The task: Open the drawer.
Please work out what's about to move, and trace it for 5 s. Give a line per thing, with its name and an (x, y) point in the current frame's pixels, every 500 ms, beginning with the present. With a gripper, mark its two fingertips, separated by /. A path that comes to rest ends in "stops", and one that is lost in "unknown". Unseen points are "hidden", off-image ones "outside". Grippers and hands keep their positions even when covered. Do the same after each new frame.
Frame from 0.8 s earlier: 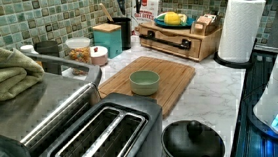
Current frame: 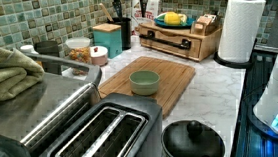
black robot gripper: (121, 20)/(143, 17) (127, 27)/(142, 25) (135, 36)/(148, 31) (138, 37)/(151, 30) (142, 37)/(153, 30) (146, 37)/(158, 30) (150, 39)/(162, 32) (151, 43)/(164, 36) (152, 51)/(164, 43) (155, 56)/(168, 49) (156, 58)/(168, 52)

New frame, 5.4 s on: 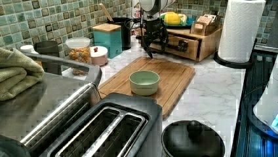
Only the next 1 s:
wooden drawer with black handle: (169, 43) (165, 46) (158, 51)
black robot gripper: (151, 58)/(163, 52) (138, 62)/(150, 58) (124, 69)/(137, 64)

